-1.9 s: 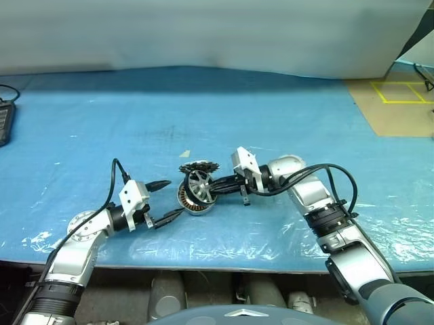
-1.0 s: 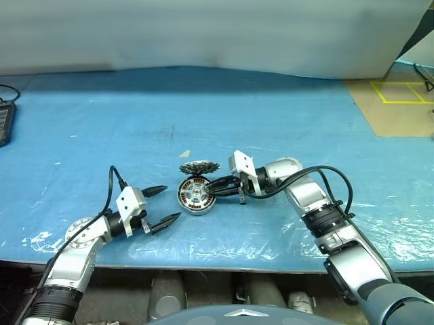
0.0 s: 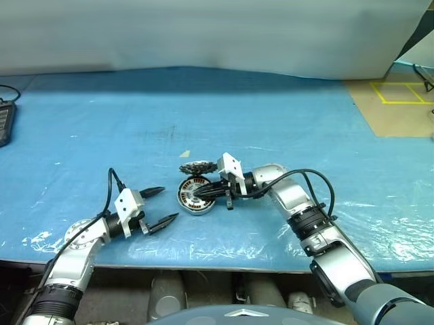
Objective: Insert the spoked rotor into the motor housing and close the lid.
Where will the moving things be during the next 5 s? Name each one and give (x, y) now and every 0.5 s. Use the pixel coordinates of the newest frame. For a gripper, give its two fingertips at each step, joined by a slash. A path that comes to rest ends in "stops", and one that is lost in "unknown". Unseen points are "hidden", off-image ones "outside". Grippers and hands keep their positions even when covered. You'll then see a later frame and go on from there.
right gripper: (193, 192)/(193, 194) (211, 181)/(212, 183) (207, 161)/(207, 163) (195, 176)/(195, 178) (193, 193)/(193, 195) (194, 181)/(194, 199) (194, 173)/(192, 202) stops

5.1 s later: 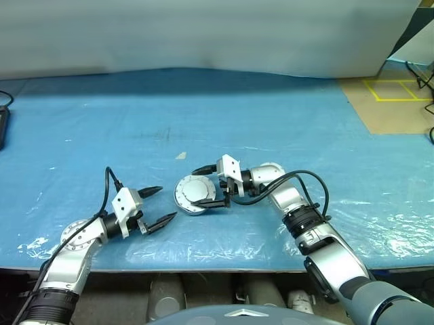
left gripper: (163, 188)/(177, 212) (163, 188)/(177, 213) (162, 191)/(176, 215) (162, 191)/(176, 215) (162, 189)/(176, 214) (162, 190)/(176, 214) (161, 190)/(176, 214) (161, 190)/(176, 215) (161, 190)/(176, 215) (161, 190)/(176, 215) (153, 170)/(169, 186)
right gripper: (191, 173)/(191, 203) (191, 172)/(190, 203) (188, 180)/(189, 200) (188, 186)/(188, 192) (188, 175)/(187, 201) (188, 172)/(187, 201) (188, 173)/(186, 198) stops

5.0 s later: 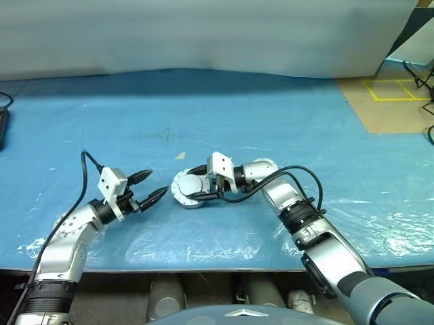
round silver motor housing with hinged lid: (191, 189) (191, 189) (192, 188) (194, 188) (195, 188) (194, 188) (193, 188) (193, 187) (201, 172) (203, 146) (199, 131)
left gripper: (153, 170)/(169, 186) (170, 181)/(172, 182) (179, 188)/(181, 190) (181, 187)/(183, 189) (182, 187)/(183, 189) (182, 186)/(183, 188) (180, 186)/(181, 188) (179, 186)/(180, 188) (166, 160)/(167, 162) (178, 148)/(181, 154) (197, 137)/(195, 146)
right gripper: (186, 173)/(186, 196) (186, 173)/(186, 196) (189, 171)/(188, 196) (199, 163)/(195, 190) (213, 163)/(208, 177) (211, 179)/(213, 182) (202, 184)/(205, 190) (205, 183)/(206, 189) (214, 166)/(214, 173) (218, 142)/(218, 150) (215, 127)/(216, 135)

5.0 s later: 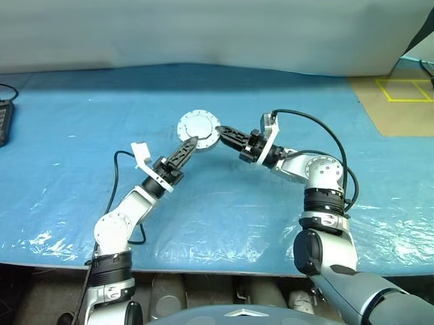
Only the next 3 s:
round silver motor housing with hinged lid: (199, 131) (197, 137) (195, 143) (170, 137) (140, 128) (138, 132) (136, 133)
left gripper: (197, 137)/(195, 146) (197, 135)/(194, 145) (197, 133)/(194, 143) (170, 124)/(169, 134) (128, 115)/(130, 125) (128, 124)/(136, 135) (173, 131)/(192, 151)
right gripper: (215, 127)/(216, 135) (216, 124)/(217, 132) (216, 121)/(219, 129) (226, 112)/(228, 118) (222, 123)/(225, 129) (229, 125)/(228, 133) (252, 129)/(239, 139)

